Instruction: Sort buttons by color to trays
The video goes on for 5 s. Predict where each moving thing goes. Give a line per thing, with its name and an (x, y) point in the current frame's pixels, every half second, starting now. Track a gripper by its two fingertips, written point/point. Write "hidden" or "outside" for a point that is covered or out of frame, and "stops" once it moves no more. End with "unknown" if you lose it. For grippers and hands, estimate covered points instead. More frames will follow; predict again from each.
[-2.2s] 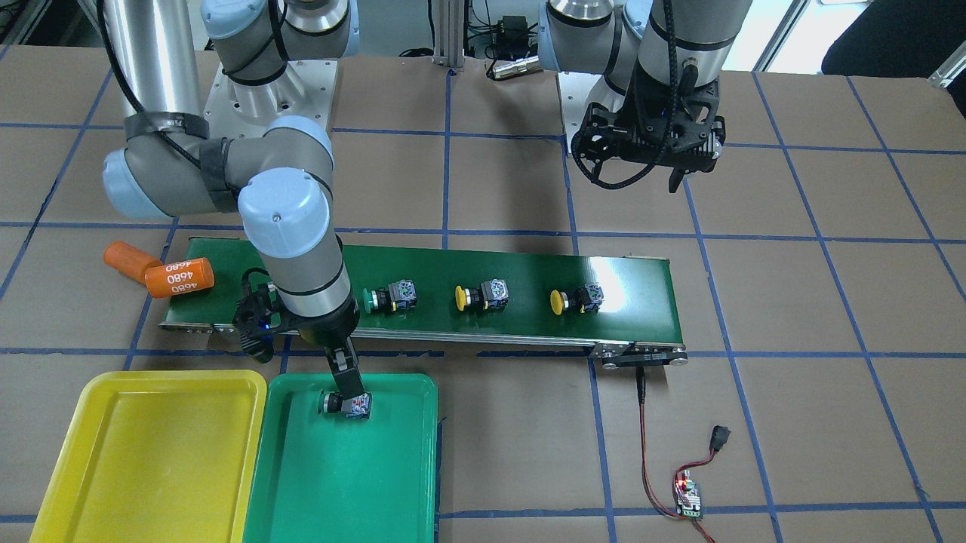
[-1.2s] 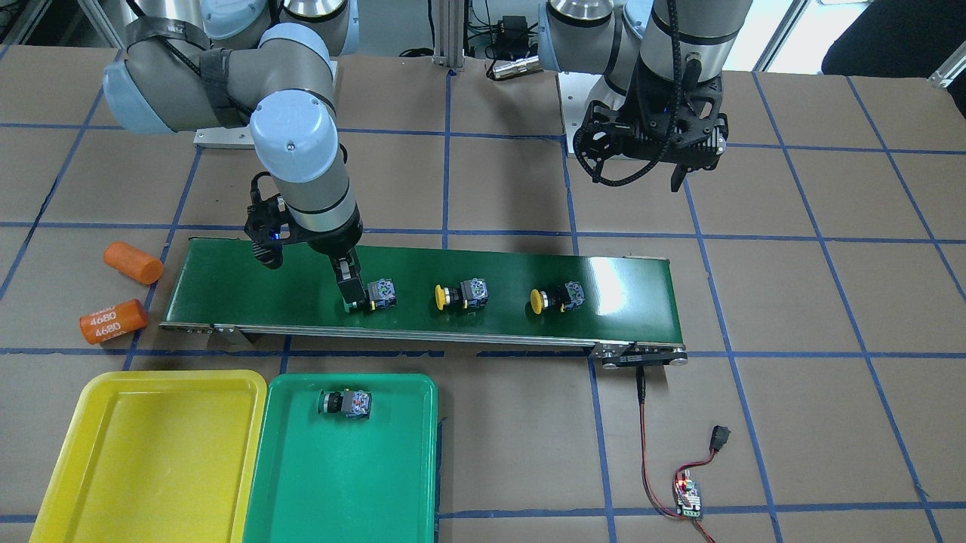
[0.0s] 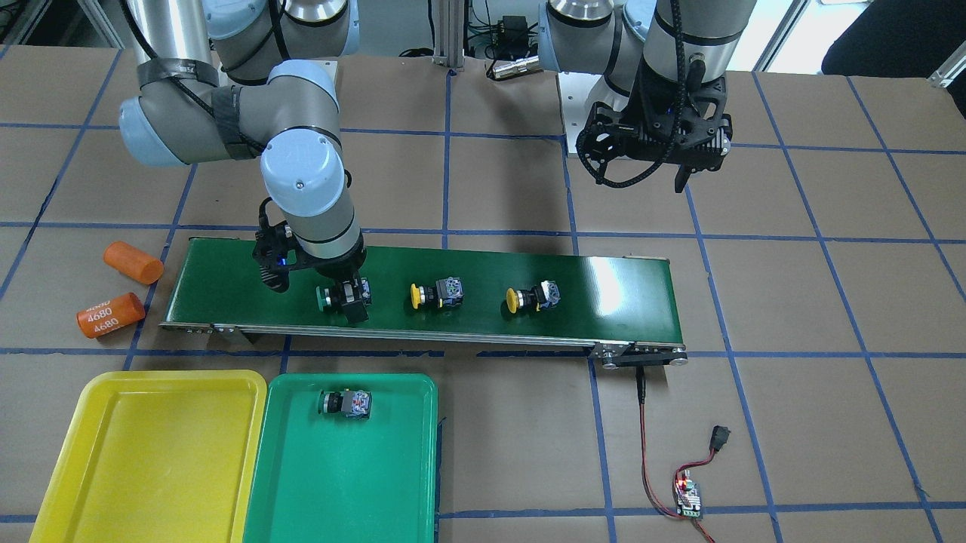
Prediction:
green push button: (343, 296) (334, 300) (348, 340) (364, 384) (378, 423) (384, 425) (390, 428) stops
yellow push button: (436, 294) (427, 294) (416, 294) (406, 293) (395, 293) (384, 292) (374, 292) (363, 291) (350, 291) (338, 291) (295, 312)
yellow push button: (533, 297) (523, 297) (513, 297) (502, 296) (492, 296) (481, 296) (470, 296) (459, 296) (448, 295) (437, 294) (426, 293)
robot's right gripper: (356, 308)/(345, 261) (352, 303)/(345, 277) (348, 324)/(342, 301) (364, 391)/(357, 367) (395, 425)/(386, 401) (392, 420)/(373, 368) (364, 339)/(350, 287) (357, 302)/(346, 252) (356, 301)/(347, 251) (355, 302)/(345, 256) (318, 306)/(313, 283)

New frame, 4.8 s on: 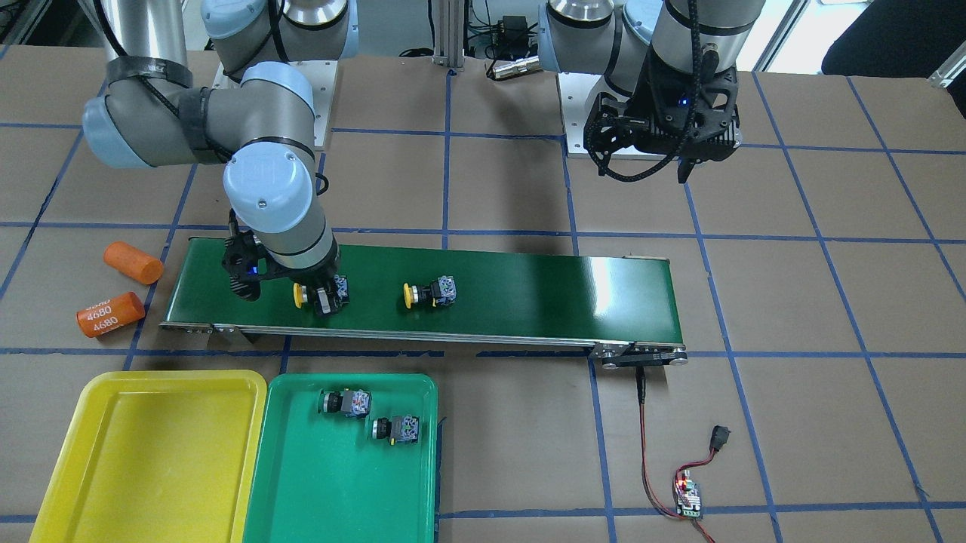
yellow push button: (321, 293) (246, 348) (175, 400) stops
yellow push button: (430, 293) (418, 293) (407, 293) (396, 292) (385, 291) (374, 290) (364, 290) (356, 290) (336, 296) (315, 301) (260, 335)
robot's right gripper: (333, 299)/(328, 277) (268, 337)/(264, 313) (185, 406)/(182, 382) (175, 405)/(168, 365) (213, 325)/(200, 269) (305, 276)/(293, 223) (352, 283)/(343, 232) (358, 299)/(350, 248) (354, 305)/(347, 257) (341, 300)/(337, 278) (284, 332)/(281, 308)

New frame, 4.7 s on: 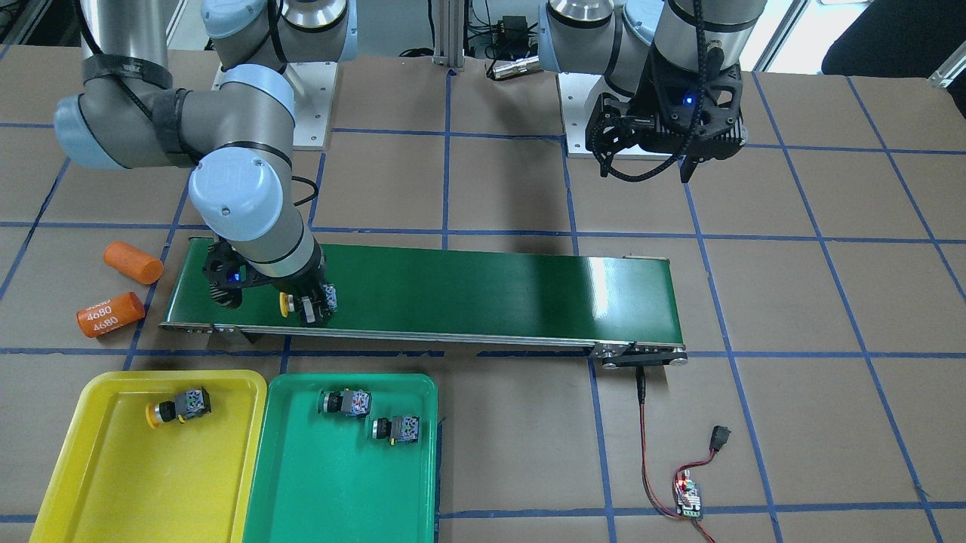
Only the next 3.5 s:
yellow push button: (308, 303) (231, 354) (206, 388) (187, 421) (180, 431) stops
robot's right gripper: (325, 307)/(321, 284) (256, 353)/(253, 328) (188, 414)/(185, 388) (180, 429)/(177, 404) (185, 434)/(167, 382) (222, 342)/(172, 308) (246, 217)/(180, 200) (248, 171)/(176, 163)

